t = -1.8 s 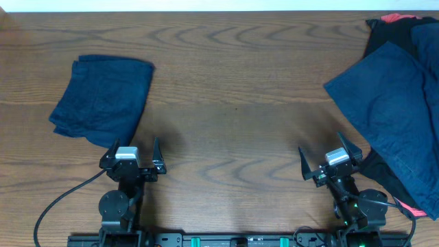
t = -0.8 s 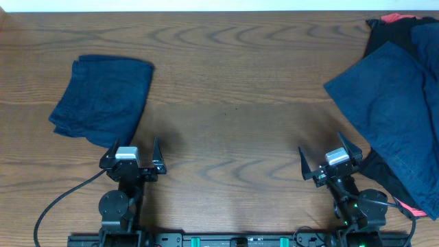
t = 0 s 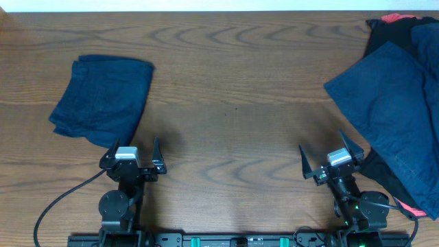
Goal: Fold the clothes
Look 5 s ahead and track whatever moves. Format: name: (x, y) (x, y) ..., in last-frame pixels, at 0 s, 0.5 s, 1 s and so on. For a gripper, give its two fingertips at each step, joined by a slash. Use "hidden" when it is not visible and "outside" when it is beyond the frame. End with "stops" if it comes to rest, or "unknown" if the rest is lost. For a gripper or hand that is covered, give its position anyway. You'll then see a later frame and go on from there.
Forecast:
navy blue shorts: (398, 110) (398, 110) (398, 110) (398, 110) (398, 110) (399, 109) (392, 108) (364, 104) (326, 99) (314, 96) (313, 95)
robot's left gripper: (121, 134)/(159, 137) (120, 137)/(157, 137) (119, 131)/(157, 128) (124, 132)/(160, 129) (124, 132)/(160, 128) (124, 132)/(160, 128) (124, 132)/(160, 128) (124, 132)/(160, 128) (124, 128)/(160, 124) (141, 122)/(174, 119) (199, 135)/(227, 133)
robot's right gripper: (302, 146)/(338, 131) (309, 141)/(347, 131) (310, 117)/(346, 110) (314, 85)/(347, 84) (335, 105)/(362, 107) (352, 106)/(352, 106) (352, 83)/(352, 83) (287, 52)/(287, 52) (230, 44)/(236, 43) (292, 71)/(329, 70) (338, 81)/(377, 86)

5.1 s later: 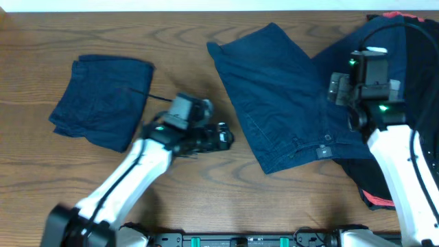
navy blue shorts: (313, 95) (313, 95) (290, 95) (252, 94) (238, 94) (237, 95) (237, 95) (235, 102) (235, 102) (240, 99) (242, 98)
black garment with pink trim: (396, 110) (396, 110) (396, 110) (396, 110) (396, 110) (396, 110) (401, 108) (409, 96) (409, 96) (412, 97) (415, 98)
robot's left gripper: (211, 138)/(239, 136) (250, 159)/(277, 154) (278, 159)/(279, 158) (194, 111)/(196, 110) (157, 109)/(179, 94) (250, 121)/(265, 123) (261, 158)/(276, 161) (227, 182)/(238, 184) (203, 162)/(213, 162) (232, 147)/(244, 146) (230, 155)/(243, 154)
robot's right gripper: (343, 80)/(383, 86) (356, 83)/(397, 91) (356, 84)/(397, 92) (352, 88)/(393, 95) (362, 105)/(371, 107) (349, 130)/(349, 130) (384, 128)/(384, 128) (423, 143)/(428, 149) (389, 79)/(396, 82) (370, 84)/(378, 86) (396, 91)/(407, 95)

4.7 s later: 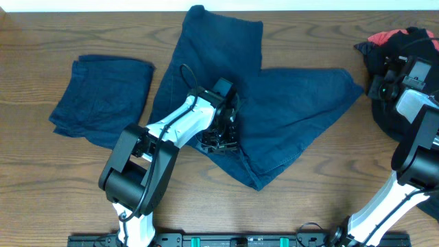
navy blue shorts: (242, 98) (242, 98) (242, 98) (242, 98) (242, 98) (242, 98) (242, 98) (238, 104) (225, 124) stops
black garment with pink trim: (413, 97) (416, 98) (419, 99) stops
robot's left gripper: (233, 150)/(245, 149) (225, 154)/(242, 152) (225, 148)/(244, 143) (223, 145)/(245, 139) (218, 148)/(240, 140) (228, 144)/(251, 136) (233, 144)/(250, 138) (231, 148)/(232, 147) (184, 148)/(184, 148) (182, 144)/(183, 143) (182, 143)/(183, 143)
robot's right gripper: (373, 84)/(382, 86) (402, 94)/(420, 104) (369, 52)/(392, 56) (357, 67)/(380, 70) (355, 72)/(378, 76) (354, 77)/(377, 81) (354, 78)/(376, 81) (359, 80)/(377, 83) (343, 105)/(358, 109) (329, 135)/(344, 139) (310, 140)/(324, 143)

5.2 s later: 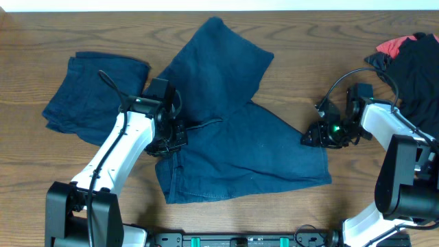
navy blue shorts: (224, 125) (225, 123) (256, 123) (255, 132) (248, 139) (247, 141) (247, 141) (252, 139) (270, 135) (274, 134) (274, 134)
robot's left gripper: (182, 143)/(183, 143) (182, 143)/(183, 143) (203, 141)/(204, 141) (203, 159)/(203, 159) (184, 154)/(185, 154) (183, 154)/(184, 154) (183, 154)/(184, 154) (185, 150)/(186, 150) (192, 136)/(193, 136) (202, 117)/(222, 118) (221, 128)/(234, 128)
robot's right gripper: (303, 142)/(314, 143) (304, 133)/(304, 133) (341, 125)/(341, 125) (360, 142)/(360, 142) (352, 121)/(365, 128) (331, 98)/(341, 101) (310, 92)/(320, 94) (320, 99)/(320, 99) (360, 101)/(362, 102) (336, 115)/(361, 128) (334, 121)/(361, 136)

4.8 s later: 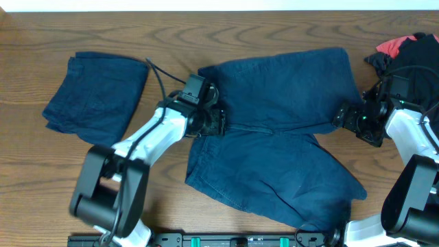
navy blue shorts: (274, 134) (274, 134) (274, 134) (274, 134) (274, 134) (274, 134) (278, 128) (269, 120) (252, 116) stops
robot's left gripper: (213, 121)/(232, 122) (225, 127)/(231, 127) (219, 117)/(225, 117) (222, 120)/(230, 120) (220, 122)/(229, 122) (222, 127)/(230, 126) (231, 124)/(231, 124) (209, 84)/(210, 83) (197, 83)/(197, 83) stops
robot's right gripper: (334, 120)/(361, 135) (334, 124)/(360, 138) (333, 136)/(359, 150) (344, 143)/(372, 161) (344, 144)/(373, 162) (344, 144)/(373, 162) (344, 144)/(373, 162) (344, 144)/(372, 163) (332, 158)/(359, 175) (334, 162)/(358, 176) (319, 177)/(342, 191)

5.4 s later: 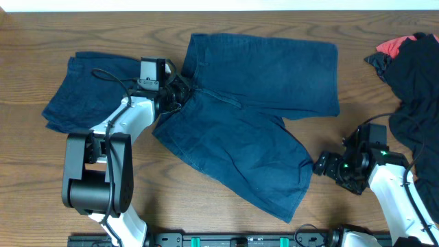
navy blue shorts: (250, 116) (249, 117) (249, 117) (248, 118) (248, 118) (246, 118) (240, 117) (230, 113) (232, 115) (229, 118) (228, 118)
robot's left gripper: (196, 85)/(196, 85) (195, 87)/(196, 86) (195, 88)/(195, 88) (195, 92)/(195, 91) (195, 92)/(195, 92) (194, 92)/(195, 91) (184, 90)/(185, 89) (168, 88)/(168, 88) (174, 95)/(174, 94) (169, 107)/(169, 107) (159, 102)/(168, 97)
robot's right gripper: (315, 168)/(340, 181) (308, 167)/(333, 177) (311, 173)/(334, 183) (310, 172)/(332, 182) (309, 176)/(334, 184) (312, 177)/(339, 184) (311, 174)/(338, 181) (311, 173)/(338, 180) (311, 173)/(341, 181) (336, 153)/(366, 164) (314, 130)/(345, 139)

